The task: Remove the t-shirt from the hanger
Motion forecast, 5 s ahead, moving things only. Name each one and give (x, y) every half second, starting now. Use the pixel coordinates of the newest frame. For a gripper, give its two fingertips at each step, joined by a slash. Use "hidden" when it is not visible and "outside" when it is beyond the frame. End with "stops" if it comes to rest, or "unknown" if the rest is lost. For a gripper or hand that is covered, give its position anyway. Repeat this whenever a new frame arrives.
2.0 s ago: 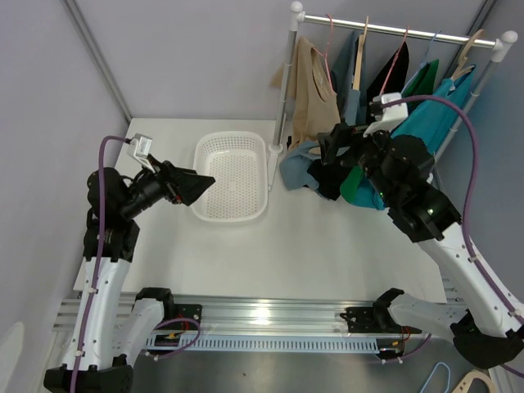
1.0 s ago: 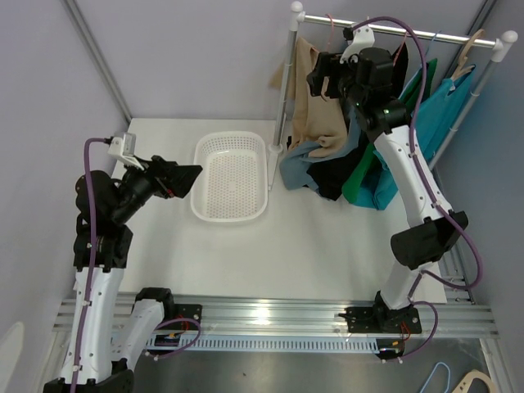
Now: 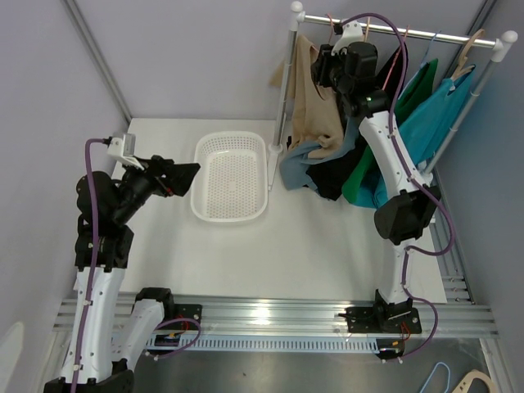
beige t-shirt: (313, 98) (313, 98) (313, 98) (313, 98) (313, 98) (313, 98) (310, 118) (301, 154) (295, 157) (288, 159) (284, 165)
pink wire hanger: (320, 59) (320, 59) (320, 59) (320, 59) (322, 59) (324, 59) (327, 78) (321, 108) (315, 103) (309, 98) (306, 96)
grey-blue t-shirt: (329, 127) (329, 127) (329, 127) (329, 127) (330, 128) (330, 129) (331, 131) (331, 131) (331, 134) (331, 137) (332, 140)
black t-shirt: (359, 131) (359, 131) (359, 131) (359, 131) (359, 132) (359, 135) (359, 138) (359, 141) (357, 142) stops
robot's left gripper: (173, 160)/(198, 164) (175, 160)/(199, 165) (175, 161)/(199, 166) (175, 161)/(199, 166) (175, 161)/(199, 166) (175, 161)/(199, 166) (185, 162)/(207, 173) (211, 179)/(233, 202) (249, 202)/(273, 231) (256, 196)/(282, 223) (272, 214)/(272, 214)
robot's right gripper: (312, 67)/(322, 66) (316, 60)/(328, 58) (318, 41)/(328, 40) (317, 48)/(324, 47) (321, 53)/(321, 53) (324, 45)/(324, 45) (327, 87)/(327, 87) (325, 105)/(325, 105) (324, 92)/(324, 92) (307, 88)/(307, 88) (311, 82)/(311, 82)

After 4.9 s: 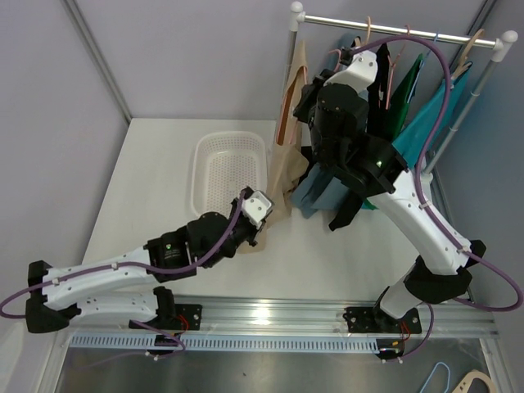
beige t-shirt: (283, 160) (289, 198) (259, 187) (254, 166) (237, 150) (228, 143) (222, 152) (223, 179) (224, 189) stops
pink wire hanger: (305, 93) (316, 112) (326, 147) (332, 168) (337, 153) (332, 131) (331, 110) (326, 89) (319, 72) (314, 77) (311, 78)
black t-shirt: (355, 143) (354, 147) (350, 150) stops
robot's left gripper: (272, 209)/(272, 209) (287, 275)/(287, 275) (244, 195)/(244, 195) (246, 143)/(246, 143) (218, 37)/(218, 37) (211, 12)/(211, 12) (217, 52)/(217, 52) (219, 160)/(220, 159) (206, 179)/(230, 170) (191, 160)/(216, 151) (192, 160)/(217, 152)
robot's right gripper: (308, 86)/(308, 86) (321, 74)/(321, 74) (311, 108)/(311, 108) (336, 136)/(336, 136) (334, 117)/(334, 117) (330, 93)/(330, 93) (336, 77)/(336, 77) (327, 59)/(327, 59) (319, 33)/(319, 33) (311, 43)/(315, 43) (324, 39)/(337, 38)

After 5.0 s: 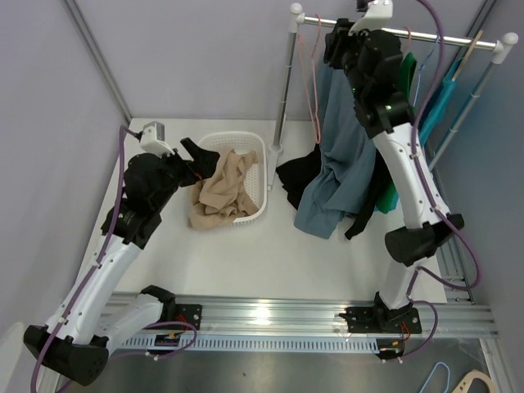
grey-blue t-shirt: (338, 143) (338, 143) (338, 143) (339, 143) (340, 138) (340, 151) (332, 175) (328, 185) (327, 187) (327, 190) (328, 200)
wooden hanger: hidden (363, 70) (363, 70) (363, 68) (365, 62) (362, 84) (356, 121) (351, 132) (346, 131) (344, 134) (343, 141)
robot's left gripper: (192, 161)/(217, 153) (189, 159)/(214, 151) (190, 159)/(215, 153) (190, 159)/(216, 152) (193, 159)/(219, 153) (208, 161)/(237, 161) (254, 187)/(282, 208) (275, 218)/(294, 249) (301, 219)/(316, 245) (328, 229)/(328, 229) (326, 273)/(326, 273)
robot's right gripper: (328, 36)/(341, 36) (361, 41)/(379, 42) (356, 54)/(376, 56) (358, 62)/(360, 62) (358, 54)/(360, 54) (358, 83)/(360, 83) (355, 120)/(357, 121) (351, 128)/(353, 129) (342, 126)/(344, 128) (341, 124)/(343, 125) (350, 117)/(352, 118)

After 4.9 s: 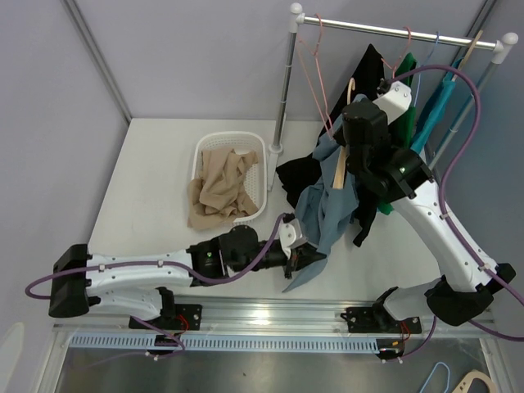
grey-blue t-shirt: (328, 193) (325, 222) (327, 204) (323, 204) (312, 197) (262, 192) (222, 187) (212, 131) (220, 135) (228, 143) (232, 165)
wooden hanger: (344, 138) (339, 155) (361, 177) (368, 203) (367, 165) (360, 122) (361, 98) (345, 82) (345, 77) (345, 72) (345, 72)
robot's left gripper: (327, 256)/(327, 256) (326, 287)/(326, 287) (332, 217)/(332, 217) (325, 197)/(325, 197) (313, 182)/(313, 182) (239, 126)/(239, 126) (204, 55)/(204, 55) outside outside (209, 50)/(209, 50) (236, 152)/(236, 152)
robot's right gripper: (348, 120)/(350, 121) (342, 122)/(344, 124) (342, 141)/(344, 142) (344, 180)/(346, 180) (364, 136)/(366, 136) (351, 94)/(352, 94) (351, 69)/(352, 70) (340, 54)/(341, 55) (344, 43)/(344, 44) (334, 48)/(335, 49) (337, 49)/(338, 49)

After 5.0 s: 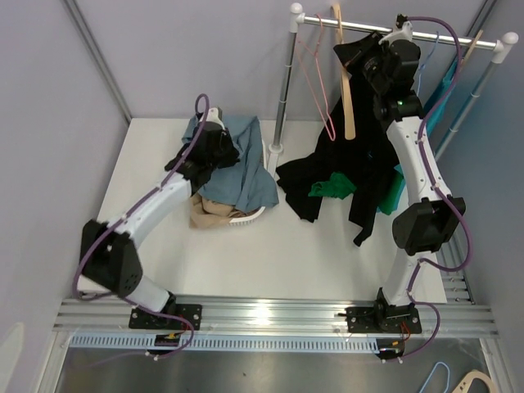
pink wire hanger: (316, 78) (316, 78) (311, 78) (307, 78) (302, 76) (295, 70) (300, 71) (307, 73) (310, 75) (309, 74) (306, 73)
wooden hanger: (345, 72) (345, 72) (342, 73) (338, 76) (324, 76) (311, 73) (311, 73) (314, 73) stops
robot's left gripper: (236, 152)/(236, 152) (220, 153)/(220, 153) (222, 160)/(232, 156) (216, 158)/(230, 151) (213, 153)/(228, 146) (210, 153)/(225, 146) (186, 141)/(212, 130) (213, 141)/(240, 139) (208, 126)/(235, 130) (197, 127)/(223, 130) (200, 125)/(225, 128)
robot's right gripper: (337, 49)/(338, 49) (339, 48)/(339, 49) (338, 46)/(340, 47) (334, 48)/(335, 49) (334, 47)/(340, 53) (328, 50)/(341, 62) (337, 60)/(359, 69) (376, 69)/(403, 76) (374, 74)/(398, 80) (378, 70)/(402, 75) (395, 67)/(396, 67)

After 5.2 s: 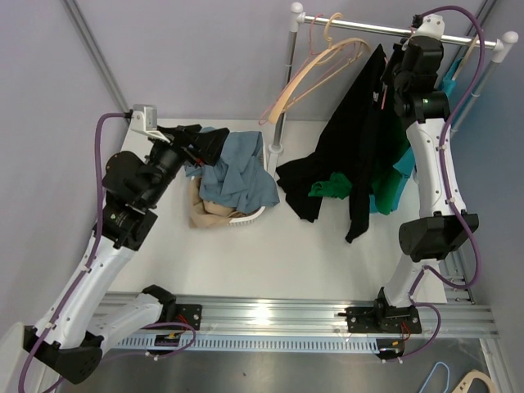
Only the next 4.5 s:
wooden hanger: (318, 72) (318, 73) (322, 77) (326, 79) stops
black t-shirt: (341, 150) (337, 146) (336, 162) (333, 174) (330, 174) (328, 180) (329, 198) (324, 210) (322, 209) (296, 210)
second pink wire hanger: (393, 69) (391, 62) (389, 106) (386, 125) (382, 123) (376, 126) (369, 145) (373, 137) (378, 134) (370, 104)
green t-shirt: (386, 141) (386, 141) (385, 145) (382, 151) (382, 151) (382, 151) (385, 152) (389, 152) (391, 152) (386, 157)
robot's left gripper: (201, 125)/(227, 128) (210, 118)/(234, 128) (241, 136)/(266, 162) (292, 197)/(315, 227) (311, 218)/(332, 250) (344, 222)/(344, 222) (348, 295)/(348, 295) (337, 237)/(337, 237) (331, 218)/(331, 218) (281, 211)/(281, 211)
robot's right gripper: (393, 65)/(393, 65) (390, 58)/(390, 58) (380, 106)/(380, 106) (383, 120)/(383, 120) (380, 117)/(380, 117) (375, 118)/(375, 118) (375, 117)/(375, 117) (376, 109)/(376, 109) (383, 112)/(383, 112) (372, 72)/(372, 72)

